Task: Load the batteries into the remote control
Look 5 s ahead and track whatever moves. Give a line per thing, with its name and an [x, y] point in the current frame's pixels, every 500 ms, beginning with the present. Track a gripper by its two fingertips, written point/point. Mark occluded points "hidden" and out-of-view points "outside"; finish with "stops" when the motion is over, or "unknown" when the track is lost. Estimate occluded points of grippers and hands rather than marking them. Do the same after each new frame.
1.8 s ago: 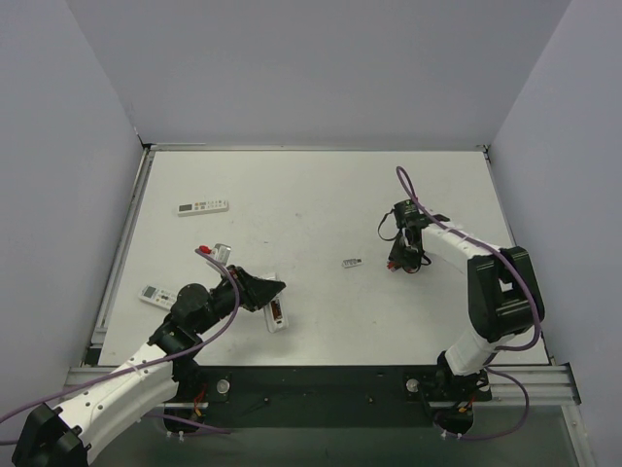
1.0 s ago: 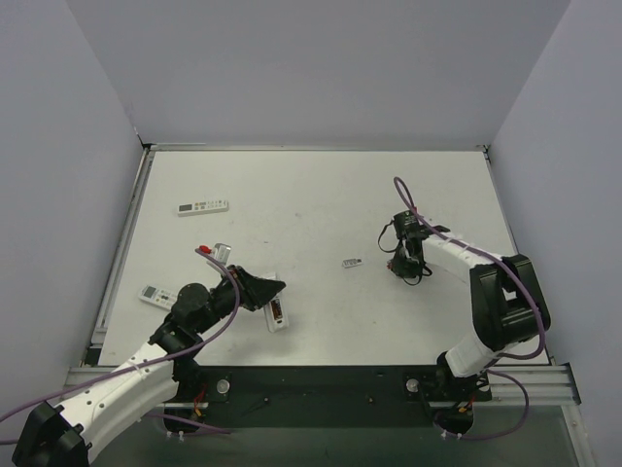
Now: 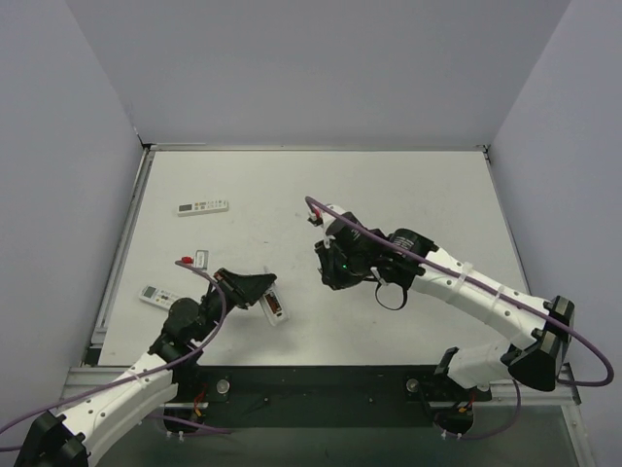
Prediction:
robot's left gripper: [272, 275]/[274, 274] [261, 269]/[262, 267] [261, 268]/[263, 266] [261, 266]/[262, 263] [261, 265]/[262, 262] [263, 266]/[263, 262] [268, 270]/[268, 267] [270, 273]/[271, 269] stops
robot's right gripper: [325, 279]/[326, 279] [283, 299]/[284, 298] [276, 304]/[277, 303] [274, 303]/[275, 302] [267, 302]/[274, 296] [267, 299]/[277, 286] [285, 308]/[287, 300] [281, 311]/[281, 306] [279, 310]/[279, 307] stops

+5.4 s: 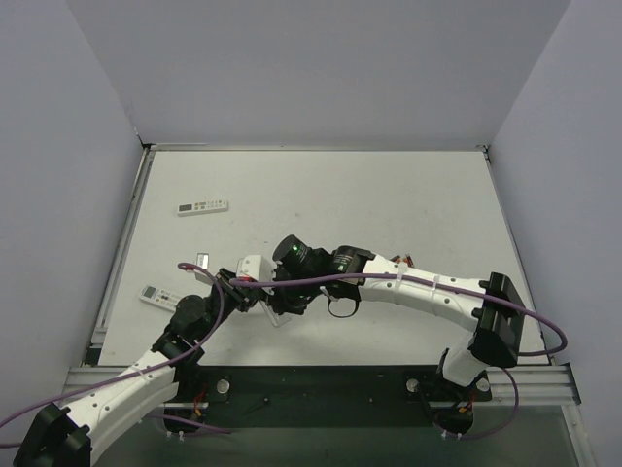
small white battery cover: hidden hidden hidden [352, 263] [352, 263] [352, 263] hidden [363, 272] hidden hidden hidden
robot's right gripper: [274, 309]/[274, 309] [270, 303]/[270, 303] [310, 262]/[318, 252] [339, 264]/[358, 257] [323, 253]/[342, 248] [321, 264]/[339, 258] [330, 278]/[347, 273] [337, 276]/[356, 269] [353, 276]/[369, 274] [356, 276]/[366, 276] [356, 278]/[361, 277]

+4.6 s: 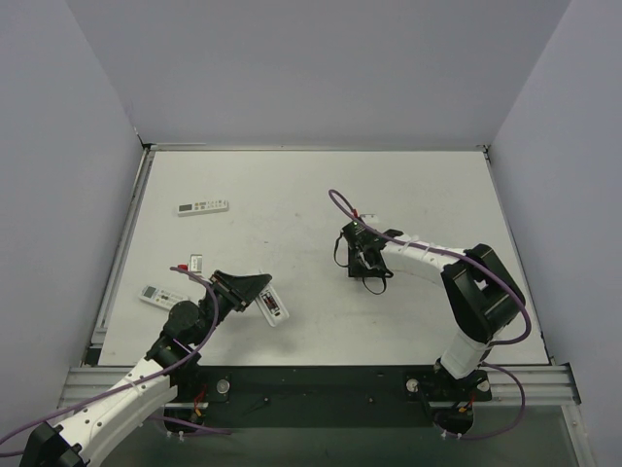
robot's right gripper: [357, 275]/[364, 275] [350, 277]/[355, 276] [311, 270]/[315, 267] [290, 300]/[294, 295] [286, 304]/[289, 299] [285, 304]/[288, 299] stops

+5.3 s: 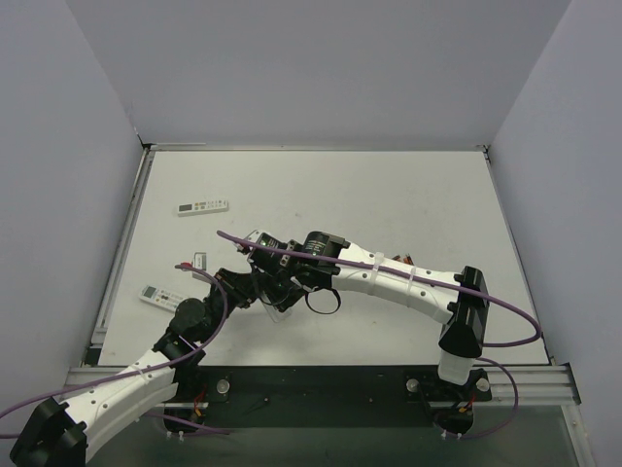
robot's left gripper: [270, 273]/[272, 271] [270, 274]/[273, 272] [270, 275]/[273, 272] [269, 274]/[272, 271] [268, 272]/[271, 270] [268, 272]/[269, 269] [266, 269]/[266, 266] [264, 267]/[263, 264] stops
robot's right gripper: [280, 304]/[284, 300] [279, 303]/[283, 299] [278, 305]/[282, 301] [276, 305]/[281, 302] [275, 304]/[281, 300] [267, 301]/[282, 290] [273, 295]/[294, 284] [266, 296]/[278, 292] [267, 300]/[272, 299] stops

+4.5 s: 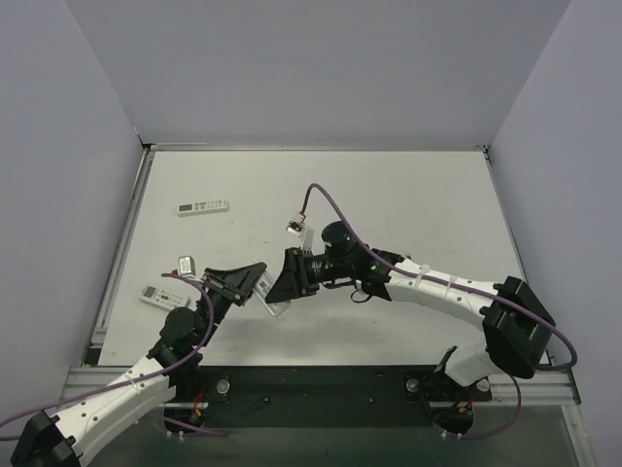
white remote with battery compartment: [269, 290] [268, 289] [267, 289] [267, 289] [267, 292] [271, 297] [273, 299] hidden hidden [363, 289] [363, 290]
small white battery cover: [270, 291] [269, 291] [268, 291] [268, 291] [268, 293] hidden [275, 303] hidden hidden hidden hidden
robot's left gripper: [263, 265]/[262, 262] [262, 262]/[261, 260] [261, 262]/[259, 260] [263, 261]/[261, 260] [264, 263]/[263, 262] [269, 275]/[271, 273] [270, 276]/[272, 274] [269, 273]/[271, 271] [258, 272]/[267, 268] [181, 266]/[201, 260] [158, 280]/[188, 270]
robot's right gripper: [269, 300]/[272, 299] [266, 298]/[273, 297] [272, 298]/[277, 295] [272, 299]/[274, 298] [275, 301]/[282, 297] [271, 307]/[286, 289] [268, 313]/[286, 295] [265, 310]/[276, 300] [303, 298]/[316, 290] [352, 298]/[366, 295] [346, 300]/[371, 296]

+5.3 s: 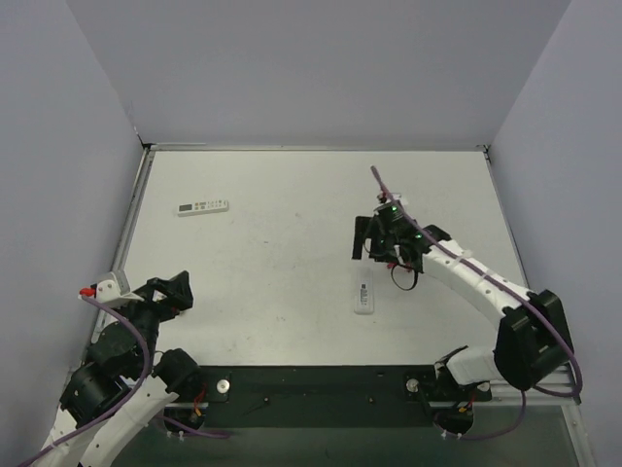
white remote with display and buttons: [164, 299] [164, 299] [164, 299] [164, 299] hidden hidden [166, 298] [171, 295] [194, 283] [243, 262] [263, 256]
robot's left gripper: [153, 283]/[185, 272] [150, 284]/[182, 271] [115, 280]/[145, 266] [136, 273]/[170, 258] [195, 258]/[230, 250] [171, 283]/[198, 264] [154, 313]/[173, 287] [165, 311]/[179, 290] [194, 297]/[207, 281] [247, 275]/[258, 263] [277, 266]/[280, 261]
robot's right gripper: [356, 254]/[387, 256] [462, 215]/[498, 235] [482, 239]/[524, 255] [466, 248]/[508, 257] [451, 250]/[492, 255] [444, 252]/[485, 255] [441, 252]/[481, 254] [440, 252]/[480, 254] [437, 253]/[476, 254] [377, 256]/[407, 252] [309, 267]/[324, 269]

